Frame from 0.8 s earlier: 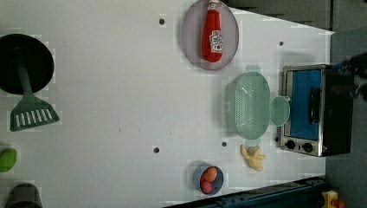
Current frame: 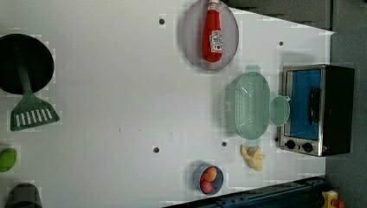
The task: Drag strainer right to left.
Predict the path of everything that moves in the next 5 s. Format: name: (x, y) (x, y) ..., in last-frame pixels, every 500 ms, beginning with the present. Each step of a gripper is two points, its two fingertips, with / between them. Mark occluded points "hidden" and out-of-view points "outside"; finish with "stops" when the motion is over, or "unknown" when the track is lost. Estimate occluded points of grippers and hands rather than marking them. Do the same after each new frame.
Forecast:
green strainer: (250, 106) (250, 106) (250, 106) (250, 106) (246, 105) (234, 106) (217, 109) (199, 109) (182, 110) (167, 105) (152, 104)
black robot gripper: outside (256, 110)/(267, 133) (246, 102)/(254, 125) (238, 98)/(241, 122) (232, 100)/(233, 124) (220, 99)/(220, 125) (202, 100)/(201, 127) (180, 102)/(180, 129) (159, 101)/(160, 129) (144, 92)/(142, 121) (129, 97)/(129, 125)

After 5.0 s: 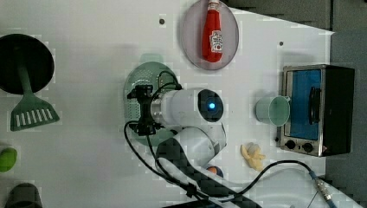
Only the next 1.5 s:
green strainer: (151, 103) (145, 108) (142, 111) (142, 111)
black robot gripper: (127, 97)/(128, 125) (119, 100)/(122, 129) (132, 97)/(138, 126) (155, 91)/(164, 120)

